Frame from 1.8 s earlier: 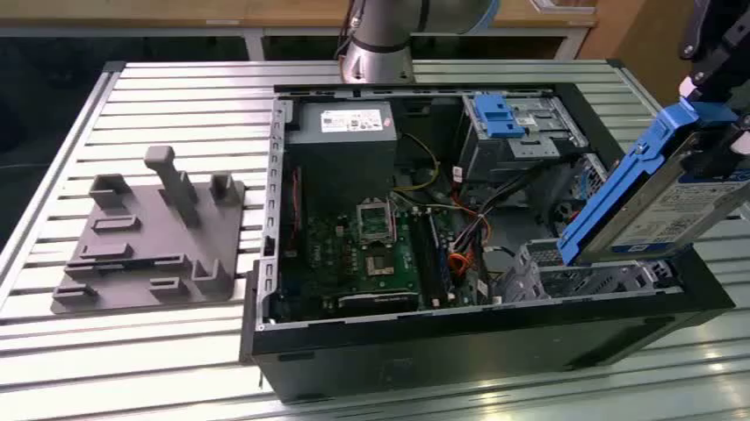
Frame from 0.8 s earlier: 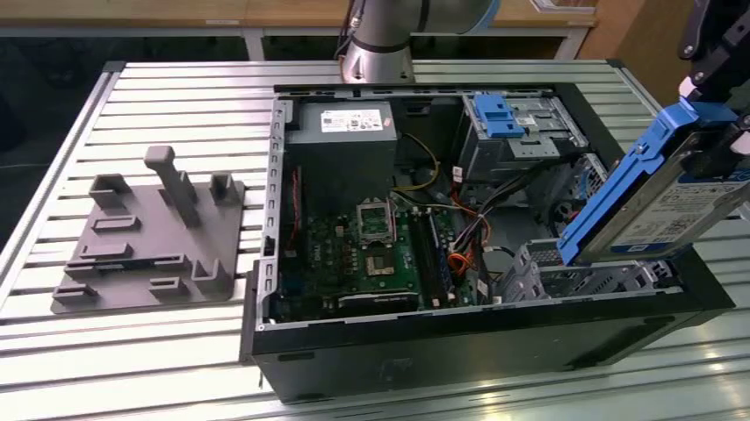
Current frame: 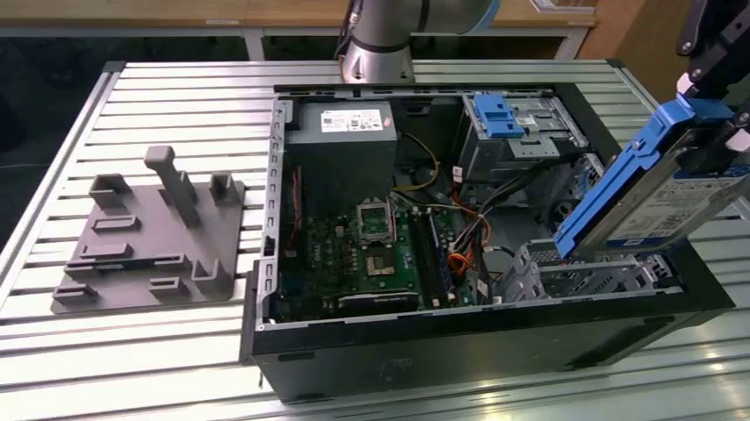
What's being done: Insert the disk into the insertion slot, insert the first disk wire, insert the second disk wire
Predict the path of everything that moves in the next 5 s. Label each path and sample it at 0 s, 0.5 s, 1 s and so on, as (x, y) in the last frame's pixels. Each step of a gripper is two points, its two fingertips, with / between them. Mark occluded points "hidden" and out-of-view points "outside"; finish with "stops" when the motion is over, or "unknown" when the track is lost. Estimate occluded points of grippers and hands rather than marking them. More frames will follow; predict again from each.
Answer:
hard disk in blue caddy: (666, 182) (662, 178) (660, 174) (660, 174) (660, 173) (657, 176) (654, 179) (651, 182) (648, 185) stops
gripper: (667, 134)/(692, 162) (663, 127)/(685, 156) (662, 126)/(684, 155) (662, 126)/(684, 155) (662, 125)/(684, 154) (660, 129)/(682, 158) (656, 135)/(677, 164) (652, 139)/(672, 168) (644, 140)/(663, 168) (639, 143)/(658, 171) (636, 147)/(654, 174)

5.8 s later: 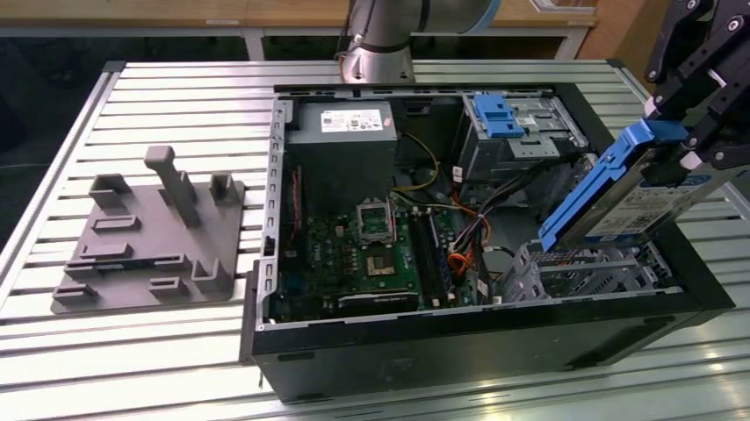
hard disk in blue caddy: (640, 191) (638, 191) (636, 193) (634, 196) (631, 197) (630, 199) (629, 200) stops
gripper: (635, 148)/(653, 175) (634, 150)/(652, 177) (632, 153)/(649, 180) (629, 156)/(647, 183) (627, 158)/(644, 184) (625, 160)/(642, 186) (623, 162)/(641, 188) (623, 163)/(640, 189) stops

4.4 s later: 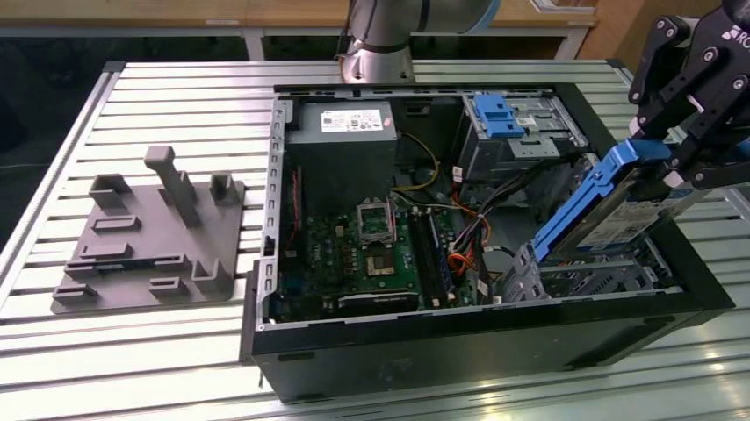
hard disk in blue caddy: (627, 202) (626, 204) (625, 206) (622, 208) (619, 211) (615, 214) (611, 218) (606, 223) (578, 259) (567, 274) (567, 274)
gripper: (622, 165)/(639, 191) (621, 167)/(638, 193) (619, 170)/(636, 196) (616, 173)/(633, 200) (613, 178)/(629, 204) (609, 183)/(625, 209) (603, 190)/(619, 216) (598, 197)/(613, 223) (592, 195)/(614, 233) (590, 189)/(618, 238) (590, 189)/(618, 238)

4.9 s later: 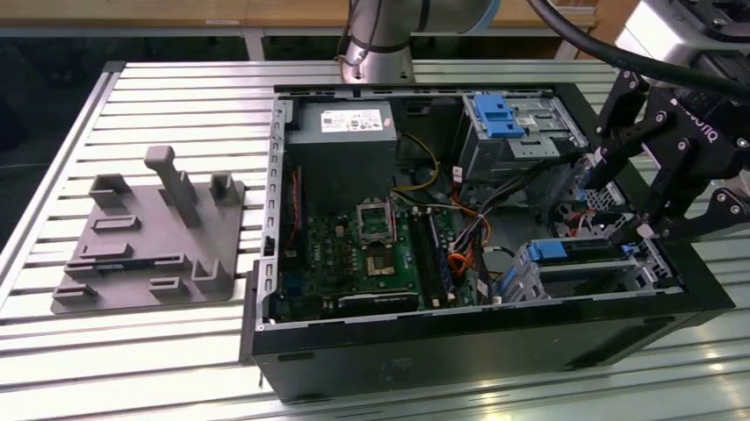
gripper: (590, 189)/(618, 238) (590, 189)/(618, 238) (590, 189)/(618, 238) (592, 189)/(620, 238) (599, 191)/(627, 239) (596, 187)/(622, 234) (586, 173)/(611, 217) (589, 171)/(615, 212) (604, 175)/(631, 215) (616, 179)/(645, 218) (616, 182)/(644, 219)

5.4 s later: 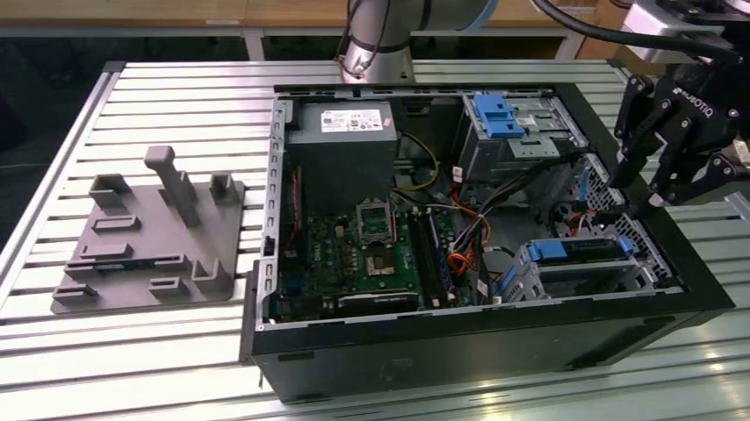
gripper: (616, 189)/(636, 216) (614, 191)/(631, 219) (609, 192)/(626, 219) (608, 199)/(621, 219) (605, 201)/(618, 221) (603, 202)/(616, 222) stops

